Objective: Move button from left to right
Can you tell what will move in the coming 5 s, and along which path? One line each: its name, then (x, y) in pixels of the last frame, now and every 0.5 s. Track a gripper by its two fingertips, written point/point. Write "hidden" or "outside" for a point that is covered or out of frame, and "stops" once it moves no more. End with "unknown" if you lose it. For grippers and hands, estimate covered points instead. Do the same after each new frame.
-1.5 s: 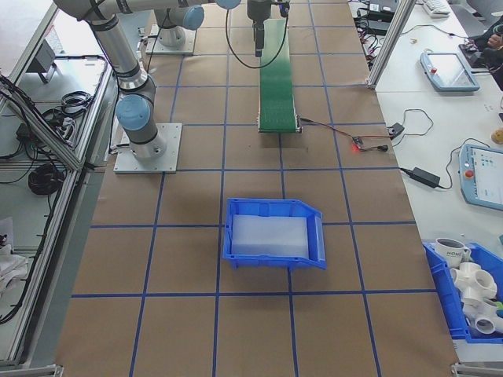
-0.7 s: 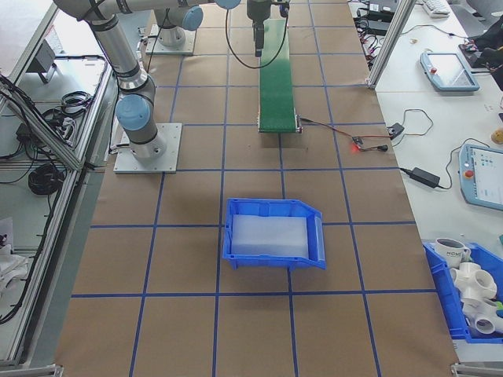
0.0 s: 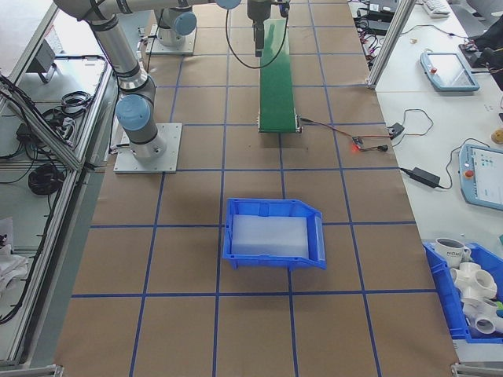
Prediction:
black two-finger gripper: (259, 57)/(259, 53) (259, 57)/(259, 53) (259, 57)/(259, 53) (258, 57)/(258, 53) (257, 57)/(257, 54) (256, 58)/(256, 54) (256, 58)/(257, 54) (258, 59)/(258, 55) (260, 62)/(260, 58) (267, 78)/(267, 74) (275, 94)/(275, 89)

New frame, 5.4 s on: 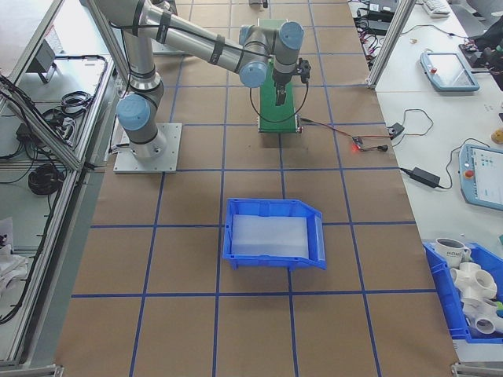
green-capped push button: hidden hidden hidden (274, 84) (274, 96) (279, 109) (287, 124) (283, 163) (277, 204) (273, 237) (273, 238)
black two-finger gripper: (280, 105)/(280, 101) (280, 99)/(280, 95) (279, 94)/(279, 89) (279, 93)/(279, 88) (279, 102)/(279, 98) (284, 114)/(283, 109) (292, 127)/(289, 121) (284, 164)/(286, 161) (275, 204)/(282, 203) (267, 232)/(278, 232) (265, 218)/(275, 220)

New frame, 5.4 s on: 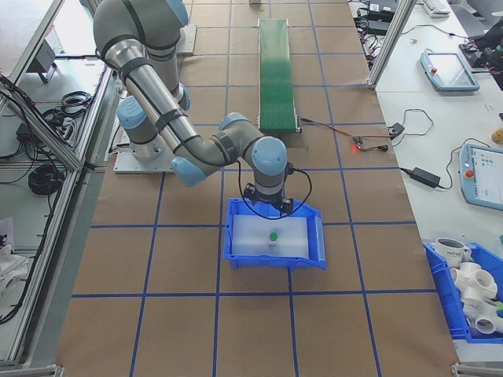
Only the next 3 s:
black two-finger gripper: (263, 209)/(273, 211) (265, 156)/(274, 154) (268, 105)/(275, 99) (277, 85)/(281, 79) (285, 67)/(287, 61) stops

